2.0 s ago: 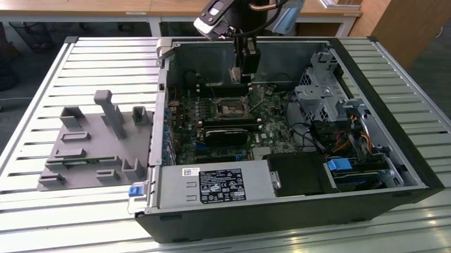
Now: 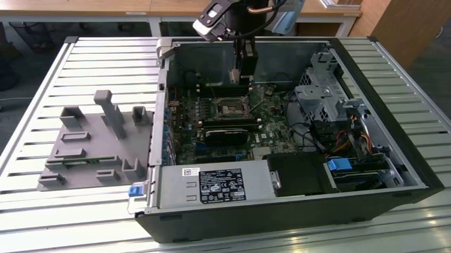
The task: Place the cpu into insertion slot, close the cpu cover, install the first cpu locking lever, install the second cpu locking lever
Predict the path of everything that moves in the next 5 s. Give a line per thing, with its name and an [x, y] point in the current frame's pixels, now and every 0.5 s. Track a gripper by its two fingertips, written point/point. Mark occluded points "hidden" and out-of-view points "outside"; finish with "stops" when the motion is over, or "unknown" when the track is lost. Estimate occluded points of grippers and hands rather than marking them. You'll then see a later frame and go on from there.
square silver CPU: [240, 76] [239, 77] [239, 78] [239, 79] [239, 82] [239, 84] [238, 86] [238, 88] [237, 89] stops
gripper: [243, 90]/[240, 77] [243, 91]/[240, 78] [243, 92]/[240, 79] [242, 94]/[240, 81] [242, 96]/[239, 83] [242, 98]/[239, 86] [242, 100]/[238, 88] [241, 102]/[238, 89] [241, 103]/[237, 91] stops

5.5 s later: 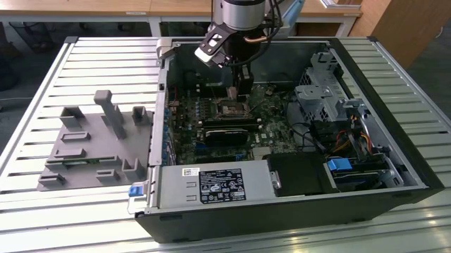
square silver CPU: [237, 93] [237, 94] [237, 94] [237, 95] [237, 96] [236, 97] [236, 98] [236, 100] [235, 102] stops
gripper: [240, 106]/[237, 94] [240, 107]/[237, 95] [240, 108]/[237, 95] [240, 108]/[237, 96] [240, 109]/[237, 96] [240, 110]/[237, 97] [240, 111]/[237, 99] [239, 114]/[236, 101] [238, 115]/[235, 103] stops

